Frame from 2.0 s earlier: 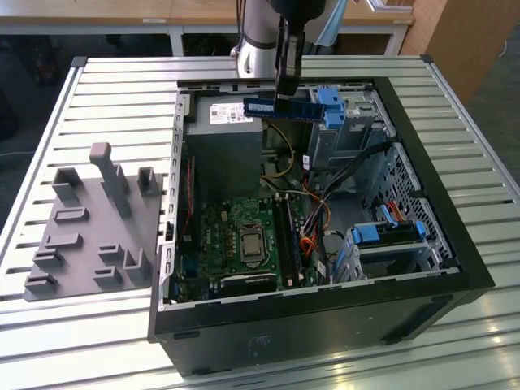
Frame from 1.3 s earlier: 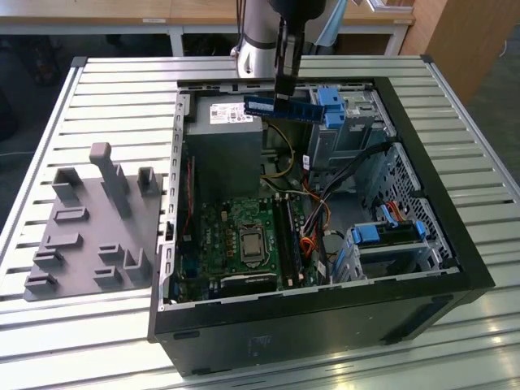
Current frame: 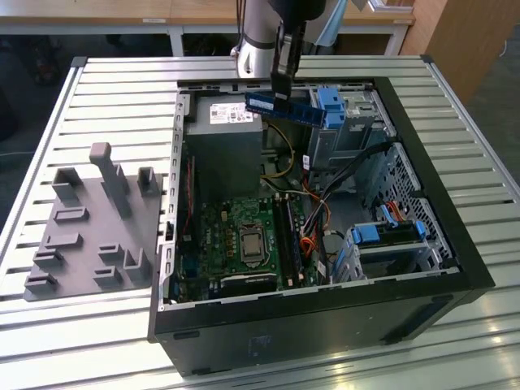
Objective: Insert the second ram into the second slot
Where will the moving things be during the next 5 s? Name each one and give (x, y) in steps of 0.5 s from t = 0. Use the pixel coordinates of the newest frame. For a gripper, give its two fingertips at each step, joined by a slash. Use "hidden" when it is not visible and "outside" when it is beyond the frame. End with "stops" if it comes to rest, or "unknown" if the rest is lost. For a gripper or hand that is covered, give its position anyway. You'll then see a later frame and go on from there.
blue RAM stick: (284, 110) (284, 110) (285, 110) (285, 110) (285, 110) (285, 111) (286, 113) (286, 115) (286, 118) (287, 120) (288, 124)
black robot gripper: (280, 111)/(283, 108) (280, 111)/(283, 108) (280, 111)/(283, 108) (280, 111)/(283, 108) (280, 112)/(283, 109) (280, 113)/(284, 109) (281, 115)/(284, 111) (281, 117)/(284, 113) (282, 119)/(285, 115) (282, 121)/(285, 118) (283, 125)/(286, 122)

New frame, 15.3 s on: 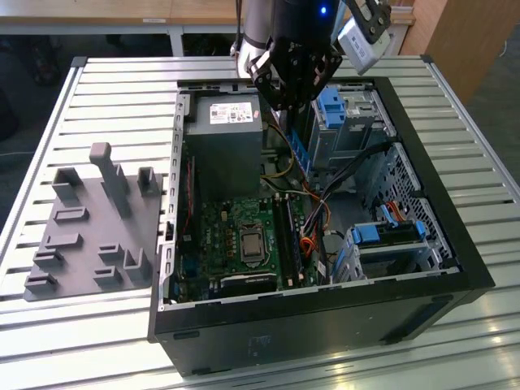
blue RAM stick: (289, 136) (289, 136) (289, 137) (289, 138) (289, 139) (289, 140) (289, 142) (289, 144) (289, 146) (289, 150) (288, 152)
black robot gripper: (285, 133)/(290, 132) (285, 133)/(290, 132) (285, 134)/(290, 133) (285, 134)/(290, 133) (285, 135)/(290, 134) (285, 137)/(290, 136) (285, 139)/(290, 138) (285, 142)/(290, 141) (285, 144)/(290, 143) (285, 147)/(290, 146) (285, 150)/(290, 149)

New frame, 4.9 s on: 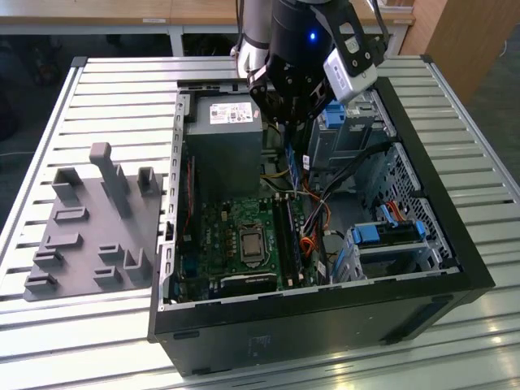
blue RAM stick: (288, 152) (288, 153) (288, 155) (288, 156) (288, 158) (288, 159) (288, 159) stops
black robot gripper: (285, 149)/(290, 149) (285, 151)/(290, 150) (285, 152)/(290, 152) (285, 154)/(290, 153) (285, 155)/(290, 154) (285, 156)/(290, 155) (285, 157)/(290, 156) stops

